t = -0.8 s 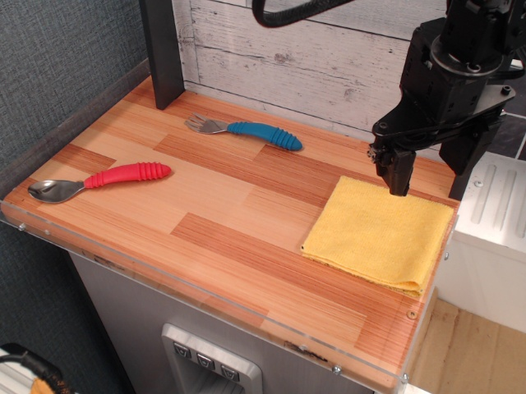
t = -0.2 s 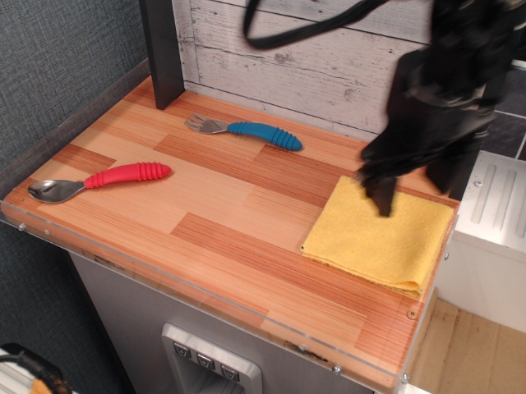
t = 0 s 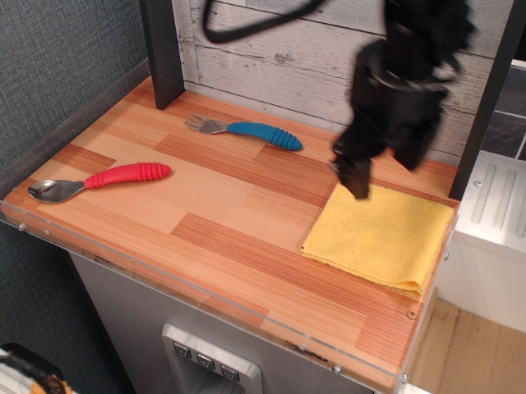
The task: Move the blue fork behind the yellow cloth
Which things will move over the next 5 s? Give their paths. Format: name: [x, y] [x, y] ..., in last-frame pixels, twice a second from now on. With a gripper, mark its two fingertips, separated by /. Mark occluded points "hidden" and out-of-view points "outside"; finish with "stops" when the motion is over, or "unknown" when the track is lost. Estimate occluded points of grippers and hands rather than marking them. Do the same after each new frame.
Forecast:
blue-handled fork: [247, 132] [247, 132] [247, 132] [247, 132] [247, 132] [246, 133] [245, 134] [244, 134] [241, 125] [242, 130] [247, 153]
black robot gripper: [361, 197]/[410, 168] [306, 166]/[344, 132] [268, 146]/[298, 111] [256, 144]/[281, 112] [243, 142]/[264, 112] [245, 145]/[260, 123] [247, 147]/[256, 134] [247, 149]/[254, 139] [242, 141]/[254, 130] [236, 142]/[259, 136] [230, 158]/[265, 162]

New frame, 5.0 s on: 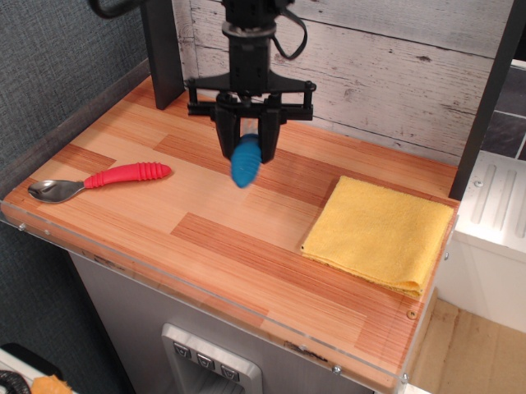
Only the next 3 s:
blue-handled fork: [247, 153] [239, 164] [244, 187] [267, 223] [290, 245] [281, 263] [287, 269]
black robot gripper: [230, 158]/[265, 162] [223, 166]/[249, 176] [230, 192]/[247, 195] [256, 237]/[265, 220] [273, 258]/[284, 240] [261, 276]/[271, 257] [268, 284]/[277, 265]

